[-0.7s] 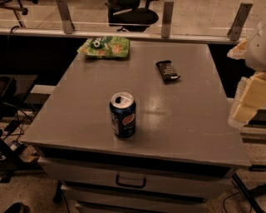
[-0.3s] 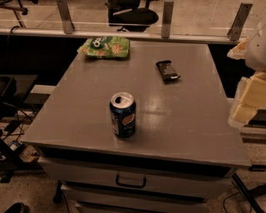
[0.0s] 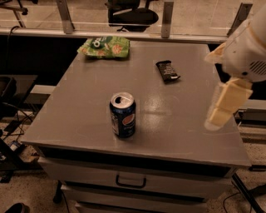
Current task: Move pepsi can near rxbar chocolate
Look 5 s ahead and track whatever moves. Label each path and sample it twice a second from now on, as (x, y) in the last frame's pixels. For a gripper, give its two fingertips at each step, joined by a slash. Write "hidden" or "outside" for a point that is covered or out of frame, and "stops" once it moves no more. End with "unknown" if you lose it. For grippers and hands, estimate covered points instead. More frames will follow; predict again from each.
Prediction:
blue Pepsi can: (123, 115) (123, 115) (123, 115) (123, 115) (123, 115) (124, 113) (124, 111) (139, 97) (155, 84) (166, 74) (171, 74)
robot gripper: (210, 127)/(206, 59) (179, 130)/(176, 65) (154, 133)/(152, 72) (136, 136)/(135, 79) (128, 139)/(126, 82) (123, 129)/(123, 87) (118, 120)/(121, 91) (133, 104)/(137, 78) (148, 89)/(153, 66) (159, 78)/(166, 57) (164, 77)/(170, 58)

